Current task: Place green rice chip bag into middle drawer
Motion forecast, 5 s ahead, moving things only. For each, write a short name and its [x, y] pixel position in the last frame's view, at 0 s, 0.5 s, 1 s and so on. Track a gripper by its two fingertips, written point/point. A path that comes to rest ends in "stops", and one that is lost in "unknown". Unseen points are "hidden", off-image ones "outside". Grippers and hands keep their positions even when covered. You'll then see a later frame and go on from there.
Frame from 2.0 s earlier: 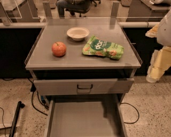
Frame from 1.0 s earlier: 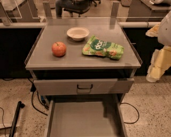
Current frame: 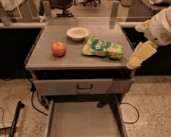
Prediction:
green rice chip bag: [102, 48] [102, 48] [102, 48] [102, 48] [102, 48] [102, 48] [102, 48] [102, 49] [102, 48] [103, 47] [106, 46]
robot gripper: [130, 66]/[136, 28] [121, 64]/[128, 28] [112, 62]/[120, 29] [108, 61]/[115, 29] [104, 60]/[111, 31] [101, 63]/[109, 38] [101, 61]/[107, 40] [101, 57]/[106, 43] [102, 54]/[105, 45] [102, 52]/[105, 46] [105, 50]/[107, 45]

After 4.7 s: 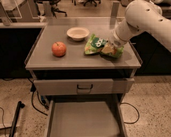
green rice chip bag: [103, 47] [107, 45] [112, 45] [117, 50] [117, 61] [114, 70] [109, 76] [100, 89] [93, 105] [93, 109] [93, 111]
robot gripper: [102, 51]/[104, 47] [106, 49]/[108, 45] [112, 50]/[114, 45] [116, 55]/[117, 50] [116, 67]/[117, 61] [114, 75]/[115, 69] [108, 82]/[110, 76] [100, 95]/[101, 89] [93, 111]/[94, 105] [92, 115]/[93, 109] [92, 117]/[93, 111]

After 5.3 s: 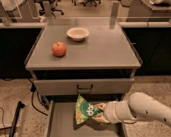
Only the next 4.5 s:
green rice chip bag: [93, 111] [93, 111] [94, 110] [93, 110] [92, 112] [93, 113] [94, 114] [93, 114] [93, 115] [92, 118]
robot gripper: [92, 117]/[93, 111] [92, 116]/[93, 110] [92, 114]/[94, 108] [92, 114]/[93, 109] [91, 116]/[92, 110] [92, 117]/[93, 111] [93, 117]/[94, 112] [93, 117]/[93, 112] [92, 118]/[93, 111] [92, 122]/[93, 109]

